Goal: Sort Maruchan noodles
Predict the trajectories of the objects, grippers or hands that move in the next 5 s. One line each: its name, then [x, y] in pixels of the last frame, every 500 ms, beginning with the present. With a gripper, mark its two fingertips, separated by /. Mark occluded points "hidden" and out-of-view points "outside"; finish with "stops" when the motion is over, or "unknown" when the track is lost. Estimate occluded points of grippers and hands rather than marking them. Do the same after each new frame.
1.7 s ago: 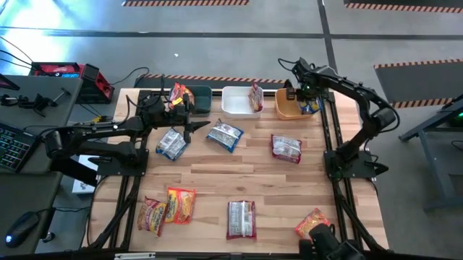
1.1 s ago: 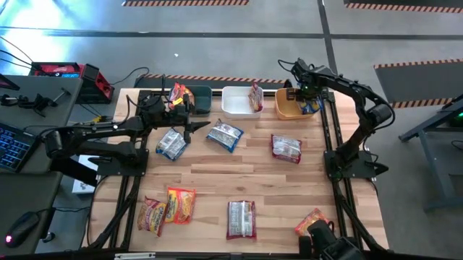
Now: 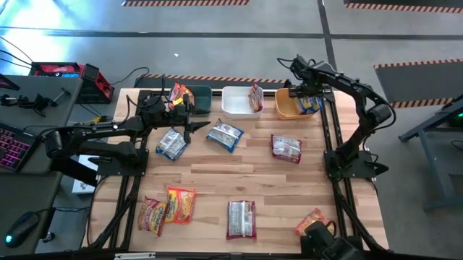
maroon noodle packet: [152, 216] [152, 216] [152, 216] [152, 216] [152, 216] [152, 216] [152, 216] [152, 216] [152, 216] [151, 216] [162, 204]
robot's left gripper: [210, 113]/[211, 121] [210, 113]/[211, 122] [210, 113]/[211, 122] [211, 115]/[212, 124] [219, 132]/[218, 141] [220, 151]/[218, 159] [194, 177]/[192, 184] [163, 196]/[165, 206] [161, 199]/[164, 209] [161, 202]/[162, 207] [162, 200]/[162, 200]
robot's right gripper: [304, 96]/[313, 96] [303, 94]/[311, 92] [298, 82]/[302, 80] [270, 110]/[270, 110] [273, 126]/[273, 126] [270, 139]/[270, 139] [269, 141]/[270, 140] [264, 147]/[266, 143] stops

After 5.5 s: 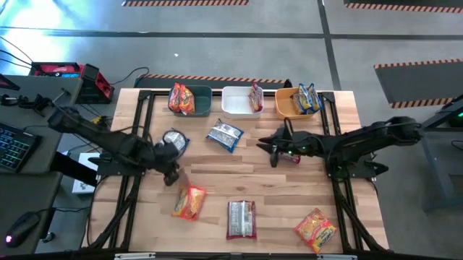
maroon noodle packet: [180, 182] [205, 152] [211, 144] [212, 140] [213, 135] [215, 130] [233, 115] [250, 101] stops
robot's left gripper: [179, 167]/[179, 167] [200, 144]/[200, 144] [205, 141]/[205, 141] [207, 138]/[207, 138] [208, 137]/[208, 137] [204, 125]/[207, 130] [194, 117]/[198, 125] [193, 119]/[198, 127] stops
robot's right gripper: [257, 144]/[258, 141] [226, 157]/[228, 147] [208, 148]/[213, 136] [204, 149]/[208, 137] [206, 146]/[209, 138] [211, 135]/[213, 130] [232, 103]/[236, 101] [242, 98]/[247, 98] [243, 101]/[248, 101] [244, 102]/[251, 102] [243, 100]/[251, 99]

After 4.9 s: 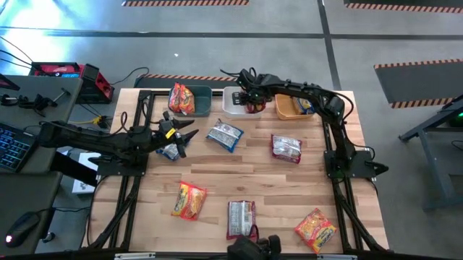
robot's right gripper: [243, 102]/[252, 102] [248, 96]/[257, 94] [252, 88]/[261, 86] [238, 101]/[239, 100] [247, 100]/[247, 100] [246, 90]/[246, 90] [226, 113]/[226, 113] [249, 168]/[249, 168] [307, 232]/[312, 230] [315, 227]/[323, 226] [310, 223]/[311, 223]

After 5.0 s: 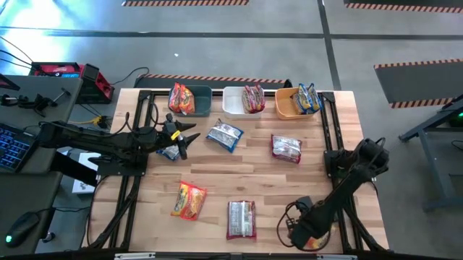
orange noodle packet: [313, 230] [302, 223] [297, 221] [296, 221] [290, 216] [281, 206] [280, 206] [280, 203] [273, 190] [263, 177] [245, 161]
robot's left gripper: [197, 125]/[200, 133] [197, 125]/[200, 133] [197, 125]/[200, 133] [197, 126]/[201, 134] [198, 126]/[201, 134] [207, 132]/[209, 140] [221, 141]/[221, 149] [224, 141]/[225, 149] [224, 144]/[224, 151] [223, 147]/[223, 154] [222, 147]/[222, 155]
robot's right gripper: [310, 223]/[311, 223] [291, 218]/[291, 218] [297, 230]/[297, 230] [305, 234]/[316, 231] [291, 223]/[300, 221] [291, 207]/[292, 206] [285, 213]/[292, 212] [288, 215]/[299, 213] [281, 201]/[284, 200] [272, 174]/[272, 174] [248, 154]/[248, 154]

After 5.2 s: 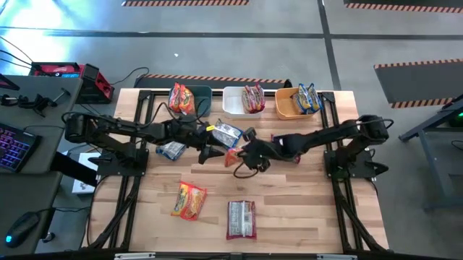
orange noodle packet: [239, 155] [231, 152] [231, 148] [231, 145] [230, 144] [229, 136] [214, 118] [195, 98] [195, 100] stops
robot's left gripper: [224, 146]/[224, 154] [227, 140]/[228, 151] [232, 144]/[234, 155] [231, 142]/[233, 153] [227, 144]/[229, 153] [225, 144]/[225, 146] [199, 105]/[200, 106] [193, 94]/[195, 95] [193, 98]/[194, 99] [193, 101]/[194, 102] [192, 100]/[196, 102]
robot's right gripper: [243, 149]/[243, 149] [235, 147]/[235, 147] [235, 143]/[235, 143] [234, 143]/[234, 143] [229, 144]/[229, 144] [234, 136]/[233, 131] [254, 121]/[254, 118] [257, 121]/[257, 121] stops

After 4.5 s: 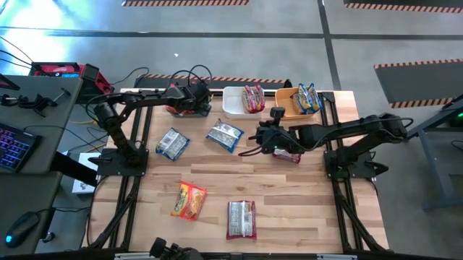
robot's left gripper: [193, 102]/[194, 102] [192, 100]/[196, 102] [189, 99]/[194, 102] [190, 102]/[191, 102] [188, 103]/[190, 103] [186, 101]/[192, 104] [183, 94]/[190, 97] [191, 114]/[195, 118] [202, 137]/[205, 142] [208, 133]/[213, 142] [213, 132]/[214, 142]
robot's right gripper: [260, 122]/[260, 122] [260, 122]/[260, 122] [260, 124]/[260, 124] [261, 124]/[261, 124] [260, 127]/[260, 127] [260, 128]/[260, 128] [259, 131]/[259, 131] [249, 138]/[249, 138] [250, 127]/[250, 127] [250, 131]/[250, 131] [250, 132]/[250, 132]

